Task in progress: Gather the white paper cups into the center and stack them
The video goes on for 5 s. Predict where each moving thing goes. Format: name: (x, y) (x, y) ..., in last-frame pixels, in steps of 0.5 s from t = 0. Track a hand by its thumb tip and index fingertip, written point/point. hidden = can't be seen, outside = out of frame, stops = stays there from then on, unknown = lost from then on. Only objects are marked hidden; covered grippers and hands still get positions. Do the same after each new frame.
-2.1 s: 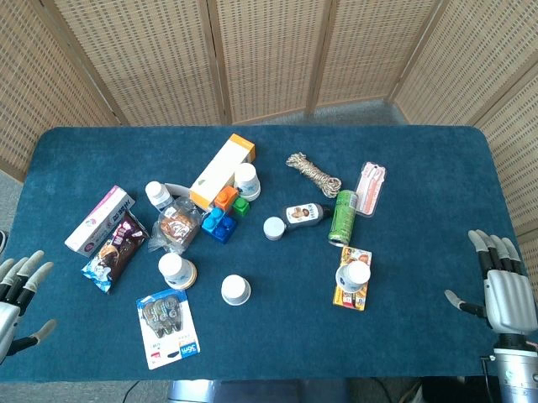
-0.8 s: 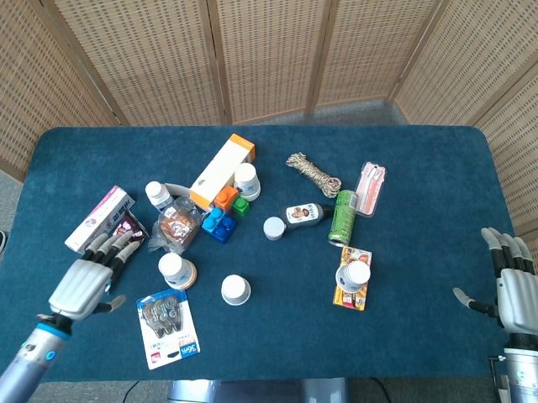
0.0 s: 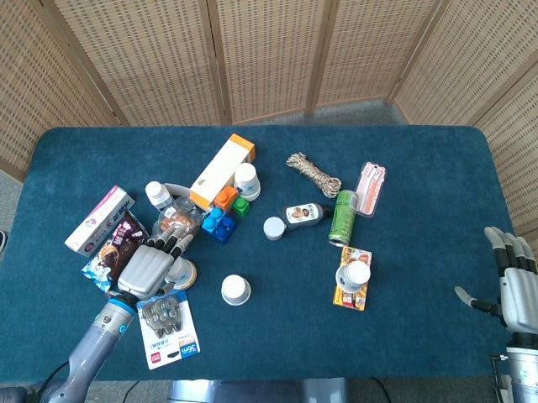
white paper cup: (176, 269) (178, 269) (192, 260) (222, 255) (234, 257) stops
left robot hand: (173, 284)/(191, 237) (176, 280)/(187, 249) (188, 272)/(198, 239) (218, 267)/(233, 234) (231, 269)/(248, 236) (233, 269)/(249, 235) (234, 271)/(255, 229) (231, 268)/(251, 224) (220, 260)/(237, 213) (208, 252)/(223, 205) (162, 260)/(179, 210)

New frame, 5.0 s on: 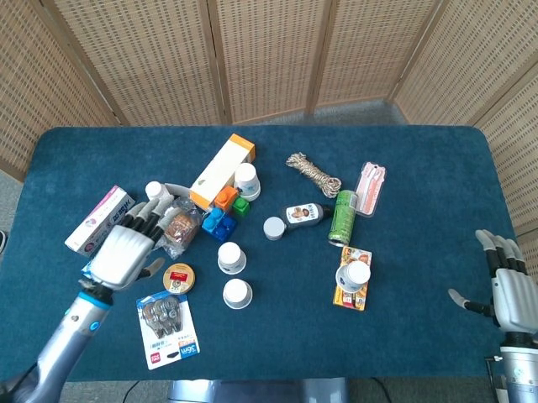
white paper cup: (353, 276) (353, 276) (353, 276) (353, 276) (353, 276) (353, 276) (348, 277) (335, 278) (292, 273) (259, 274) (241, 273)
left robot hand: (162, 260)/(179, 210) (114, 285)/(125, 232) (73, 311)/(75, 253) (64, 313)/(62, 253) (62, 313)/(60, 252) (61, 312)/(60, 252) (62, 313)/(60, 252) (63, 314)/(61, 253) (63, 315)/(63, 254) (60, 314)/(60, 252) (59, 313)/(58, 252)
right robot hand: (450, 290)/(477, 232) (444, 294)/(468, 235) (433, 302)/(451, 241) (407, 307)/(410, 246) (376, 301)/(372, 242) (355, 296)/(350, 246) (348, 290)/(343, 256) (337, 290)/(332, 259) (295, 286)/(285, 254) (259, 287)/(249, 254) (240, 285)/(228, 254)

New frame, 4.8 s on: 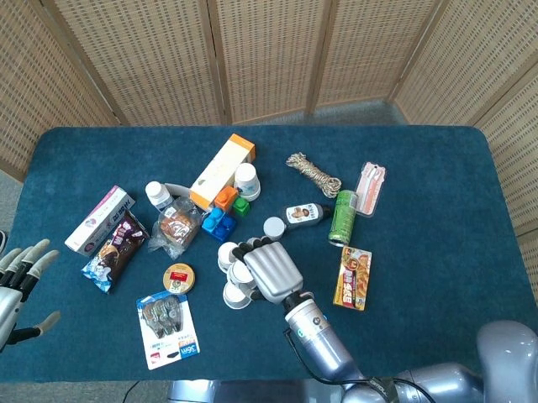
left robot hand: (59, 313)/(58, 252) (59, 312)/(57, 251) (60, 313)/(58, 252) (60, 313)/(58, 252) (60, 313)/(58, 252) (58, 312)/(56, 251) (58, 312)/(56, 251) (59, 314)/(57, 252) (62, 317)/(61, 255) (59, 320)/(56, 259) (55, 322)/(50, 262)
right robot hand: (242, 287)/(231, 254) (236, 282)/(223, 252) (233, 281)/(221, 251) (233, 282)/(221, 252) (230, 284)/(219, 254) (230, 286)/(212, 238) (226, 288)/(205, 232) (239, 274)/(221, 210) (310, 253)/(311, 186) (383, 265)/(398, 203) (423, 278)/(446, 218)

